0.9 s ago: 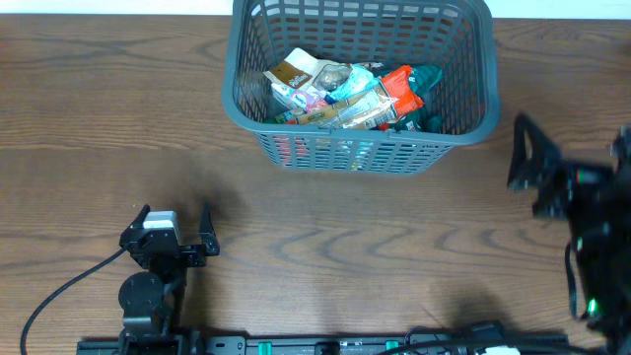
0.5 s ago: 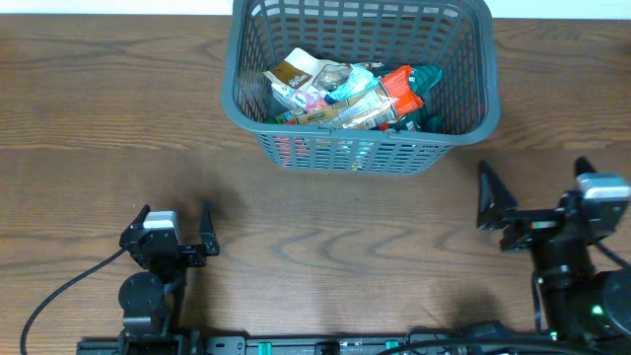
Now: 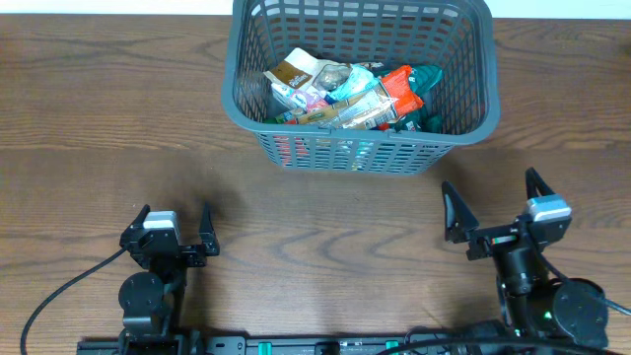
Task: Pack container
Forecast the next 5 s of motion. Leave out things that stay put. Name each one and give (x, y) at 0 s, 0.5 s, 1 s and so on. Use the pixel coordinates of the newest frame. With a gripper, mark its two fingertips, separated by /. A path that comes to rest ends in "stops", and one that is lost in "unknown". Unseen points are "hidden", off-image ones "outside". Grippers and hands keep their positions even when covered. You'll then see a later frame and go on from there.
robot's right gripper: (455, 181)/(518, 170) (442, 183)/(501, 173) (451, 181)/(509, 176) (451, 188)/(508, 184) (451, 189)/(508, 185) (447, 191)/(502, 186) (444, 192)/(498, 187) (437, 199)/(489, 195) stops

